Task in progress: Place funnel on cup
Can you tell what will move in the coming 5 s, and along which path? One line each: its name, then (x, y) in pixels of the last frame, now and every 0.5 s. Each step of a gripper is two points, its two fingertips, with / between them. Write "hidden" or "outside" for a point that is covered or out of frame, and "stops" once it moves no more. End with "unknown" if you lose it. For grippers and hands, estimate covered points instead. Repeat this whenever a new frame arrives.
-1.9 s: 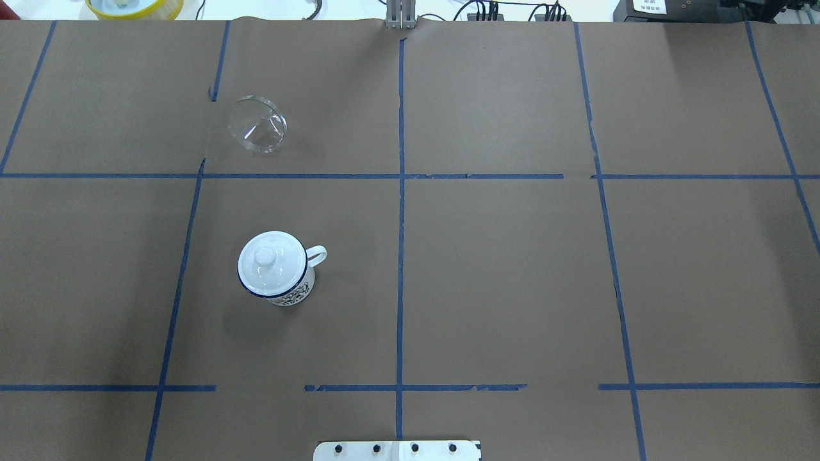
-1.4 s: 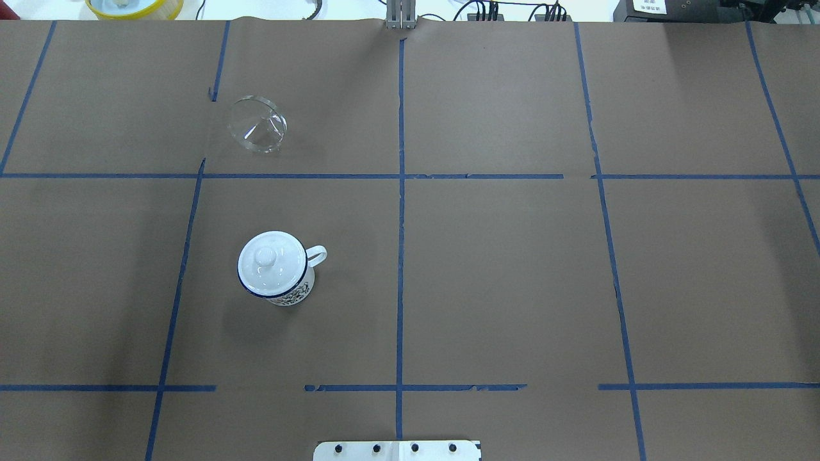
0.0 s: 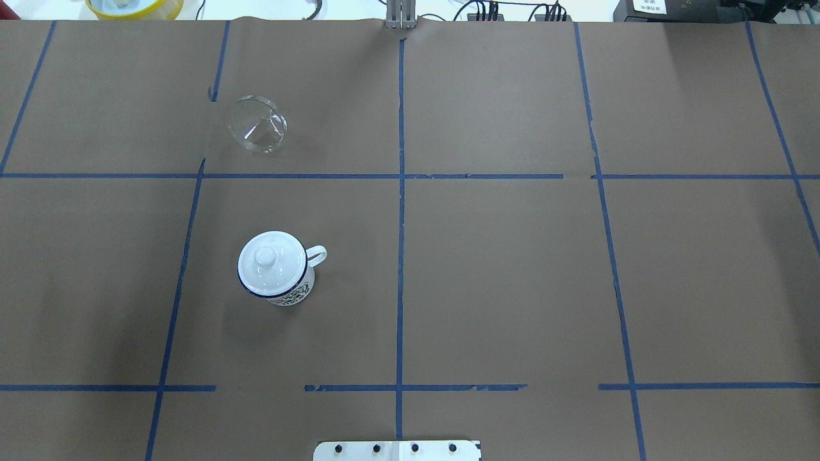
robot's left gripper: outside outside outside (92, 141)/(148, 133) (197, 198)/(252, 188) (228, 230)/(284, 224) (235, 246)/(289, 241) (239, 252)/(291, 248) (246, 253)/(286, 250) stops

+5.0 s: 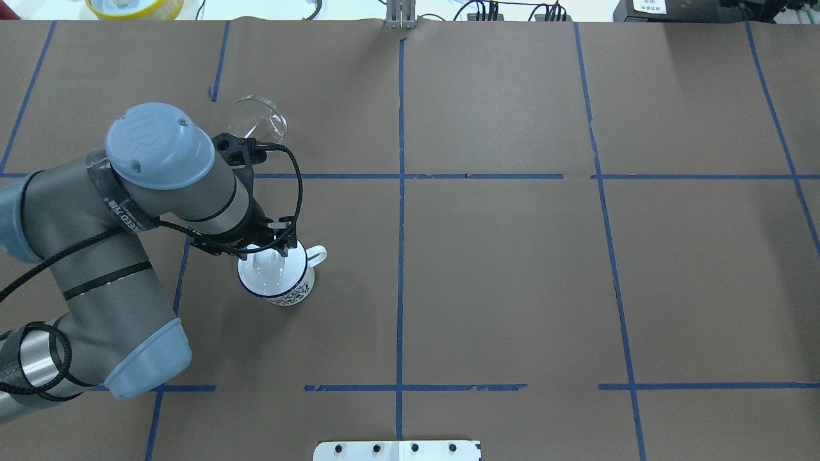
white lid with knob: (272, 262) (272, 261) (263, 251) (205, 260) (182, 300) (196, 308) (204, 312) stops
robot's left gripper: (246, 255)/(285, 252) (256, 255)/(277, 253) (234, 235)/(255, 233) (135, 267)/(157, 268) (168, 298)/(188, 298) (187, 306)/(206, 307) (178, 301)/(222, 301) (149, 223)/(200, 216) (164, 135)/(197, 97) (202, 119)/(215, 72) (231, 130)/(240, 85)

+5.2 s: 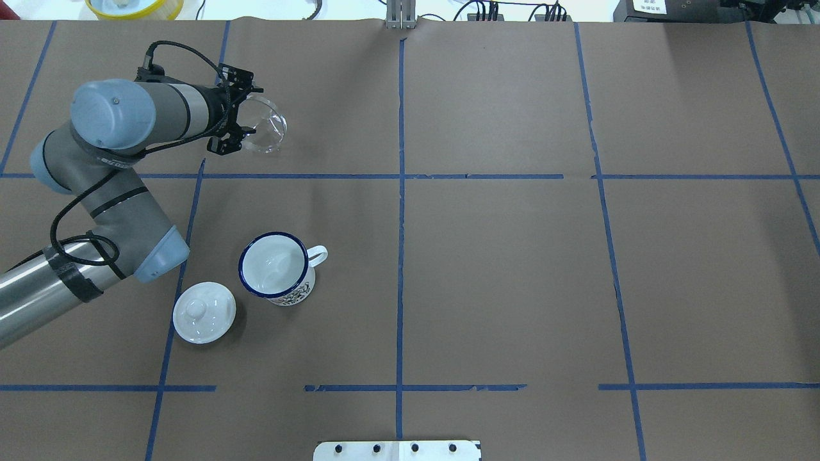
clear glass funnel: (258, 124) (258, 124) (258, 124) (259, 124) (258, 120) (266, 93) (251, 156) (238, 238) (244, 260) (254, 255) (266, 253)
robot's left gripper: (249, 131)/(257, 91) (254, 114)/(257, 82) (246, 115)/(249, 85) (250, 101)/(251, 98) (254, 95)/(255, 92) (269, 62)/(269, 60) (257, 111)/(259, 108) (270, 216)/(272, 214) (278, 242)/(281, 241) (290, 237)/(293, 236) (297, 236)/(299, 235)

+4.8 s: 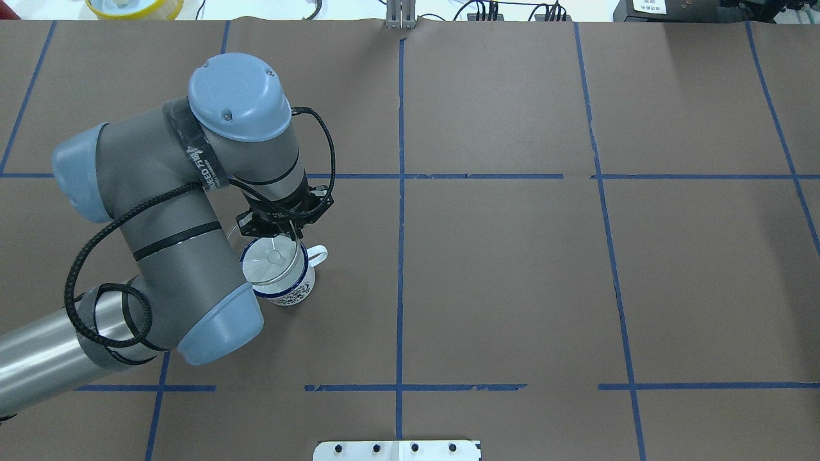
robot's left gripper: (297, 235)/(300, 234) (297, 240)/(300, 239) (299, 250)/(301, 249) (281, 256)/(313, 246) (225, 225)/(282, 217) (64, 164)/(119, 171) outside outside outside outside outside

